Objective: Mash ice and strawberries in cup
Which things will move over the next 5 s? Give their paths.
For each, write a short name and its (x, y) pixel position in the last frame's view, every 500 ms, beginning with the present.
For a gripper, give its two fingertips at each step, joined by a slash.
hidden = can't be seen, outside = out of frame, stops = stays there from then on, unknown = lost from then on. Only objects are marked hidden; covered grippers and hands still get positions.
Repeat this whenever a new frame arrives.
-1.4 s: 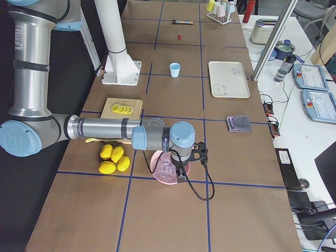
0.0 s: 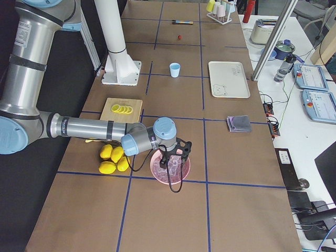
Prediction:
clear ice cube: (166, 164) (166, 164) (166, 164) (166, 164) (166, 164) (166, 160) (166, 153) (166, 146) (170, 119) (174, 87) hidden
robot's right gripper: (171, 149)/(165, 164) (171, 151)/(163, 165) (170, 151)/(163, 163) (170, 153)/(163, 165) (170, 155)/(163, 166) (169, 156)/(163, 166) (167, 159)/(165, 163) (171, 149)/(168, 153) (176, 114)/(174, 118) (179, 76)/(176, 80) (178, 61)/(176, 64)

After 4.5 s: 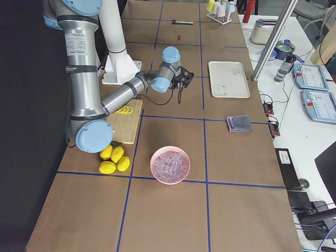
robot's right gripper: (179, 78)/(176, 81) (178, 62)/(176, 64) (176, 61)/(174, 64) (176, 61)/(172, 66) (177, 62)/(171, 70) (181, 83)/(175, 94) (179, 115)/(177, 129) (171, 140)/(172, 156) (169, 153)/(170, 169) (171, 155)/(172, 170) (172, 155)/(173, 170)

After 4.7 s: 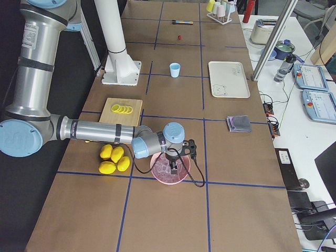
clear ice cube: (175, 170) (175, 170) (175, 170) (175, 170) (175, 170) (175, 170) (175, 170) (176, 148) (178, 122) (177, 98) (173, 76)
robot's right gripper: (171, 155)/(173, 170) (172, 155)/(174, 170) (173, 155)/(176, 170) (174, 156)/(176, 170) (174, 156)/(176, 169) (174, 158)/(175, 169) (173, 159)/(175, 169) (175, 158)/(176, 163) (180, 129)/(180, 133) (180, 88)/(179, 92) (174, 65)/(173, 69)

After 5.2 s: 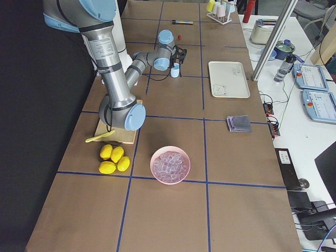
robot's right gripper: (174, 62)/(172, 65) (173, 62)/(172, 65) (175, 60)/(171, 68) (177, 62)/(173, 72) (178, 85)/(175, 98) (178, 125)/(176, 141) (173, 150)/(170, 166) (170, 157)/(167, 173) (169, 161)/(166, 176) stops

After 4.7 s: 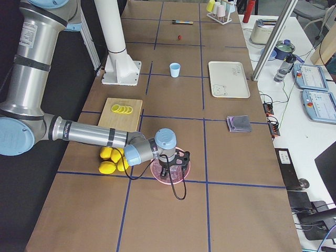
clear ice cube: (166, 174) (166, 174) (167, 171) (170, 133) (173, 94) (175, 74) (174, 70) (174, 66) (173, 65) hidden hidden
robot's left gripper: outside outside outside outside outside outside outside outside outside outside/(180, 2) (182, 16)/(181, 19)
robot's right gripper: (169, 163)/(166, 176) (169, 164)/(166, 175) (169, 166)/(168, 171) (175, 140)/(174, 145) (181, 88)/(180, 92) (177, 60)/(176, 63) (177, 59)/(175, 62) (176, 63)/(174, 66) (177, 61)/(173, 67) (184, 62)/(178, 72) (190, 82)/(185, 94)

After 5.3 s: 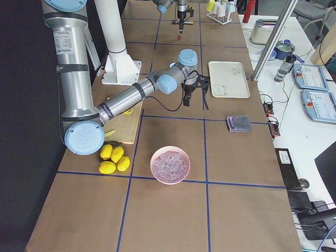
red strawberry: (180, 37) (180, 37) (180, 37) (180, 37) (180, 37) (178, 43) (176, 49) (174, 55) (173, 58) (174, 60) (175, 61)
robot's left gripper: (182, 28)/(180, 32) (180, 31)/(180, 36) (180, 33)/(180, 38) (180, 34)/(180, 38) (180, 35)/(180, 38) (180, 35)/(180, 37) (179, 43)/(179, 44) (173, 57)/(173, 58) (173, 59)/(173, 60) (175, 59)/(175, 60) (176, 58)/(176, 61)

